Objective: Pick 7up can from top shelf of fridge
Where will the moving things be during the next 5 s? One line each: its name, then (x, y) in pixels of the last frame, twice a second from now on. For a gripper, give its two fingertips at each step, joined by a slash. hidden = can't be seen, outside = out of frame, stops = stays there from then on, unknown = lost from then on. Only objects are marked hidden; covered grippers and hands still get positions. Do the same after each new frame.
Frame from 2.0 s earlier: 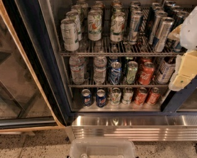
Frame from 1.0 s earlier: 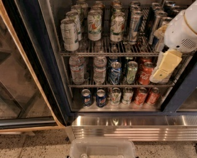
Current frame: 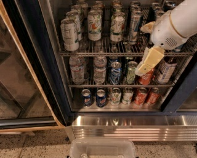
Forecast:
robot gripper with yellow fingers: (137, 73)/(141, 29) (120, 70)/(132, 24) (103, 66)/(123, 18) (101, 65)/(121, 18) (92, 65)/(116, 22) (83, 63)/(110, 25) (76, 55)/(106, 20) (73, 54)/(104, 21) (68, 53)/(99, 23) (64, 52)/(98, 24) (60, 52)/(97, 24)

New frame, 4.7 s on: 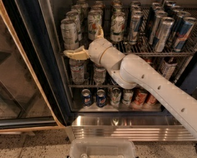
robot gripper with yellow fingers: (64, 52)/(98, 24) (59, 51)/(96, 24) (54, 53)/(95, 26) (49, 55)/(94, 29) (51, 55)/(97, 31) (56, 52)/(103, 31) (56, 50)/(104, 30) (53, 47)/(101, 29) (49, 41)/(97, 26) (48, 41)/(96, 26) (48, 41)/(94, 25)

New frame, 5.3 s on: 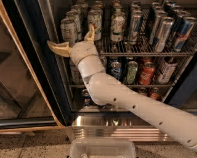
robot gripper with yellow fingers: (48, 41)/(91, 25) (48, 41)/(93, 26) (48, 41)/(95, 27) (49, 42)/(98, 30) (49, 45)/(100, 32) (51, 44)/(99, 31) (58, 38)/(99, 29) (63, 35)/(92, 27) (60, 36)/(90, 28) (58, 36)/(88, 28) (57, 36)/(86, 28)

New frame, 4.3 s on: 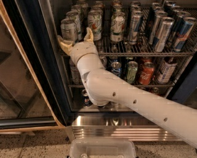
white 7up can: (70, 35) (70, 35) (70, 35) (70, 35) (70, 35) (68, 34) (69, 32) (70, 33) (72, 34) (72, 32) (72, 29)
robot gripper with yellow fingers: (58, 36)/(88, 28) (57, 36)/(87, 28) (56, 36)/(85, 28) (55, 36)/(83, 28) (55, 36)/(81, 28) (55, 36)/(77, 29) (59, 34)/(77, 30) (60, 34)/(78, 30) (62, 35)/(80, 31) (62, 33)/(81, 29) (62, 31)/(82, 27)

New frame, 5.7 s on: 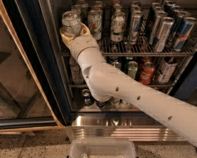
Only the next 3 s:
white 7up can: (72, 26) (73, 28) (76, 30) (80, 32) (83, 35) (85, 37) (86, 39)
robot gripper with yellow fingers: (61, 28)/(82, 24) (61, 30)/(83, 26) (64, 32)/(87, 28) (67, 34)/(90, 31) (70, 36)/(93, 33) (71, 38)/(95, 37) (73, 39)/(97, 40)

